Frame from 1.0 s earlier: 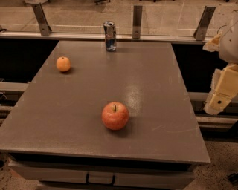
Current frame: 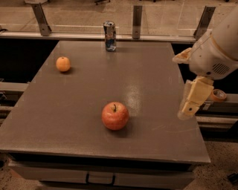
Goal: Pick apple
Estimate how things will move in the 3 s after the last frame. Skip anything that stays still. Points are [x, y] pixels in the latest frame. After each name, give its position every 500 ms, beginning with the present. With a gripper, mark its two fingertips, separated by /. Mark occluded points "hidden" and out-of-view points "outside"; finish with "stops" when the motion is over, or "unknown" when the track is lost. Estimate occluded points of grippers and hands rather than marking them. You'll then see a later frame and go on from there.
red apple: [115, 116] [115, 116] [115, 116] [115, 117] [114, 119] [113, 111] [118, 92]
robot gripper: [173, 60]/[182, 118] [152, 74]/[163, 132] [132, 88]/[144, 147] [121, 95]/[130, 145] [110, 109]/[115, 135] [108, 101]/[112, 126] [113, 82]/[116, 105]

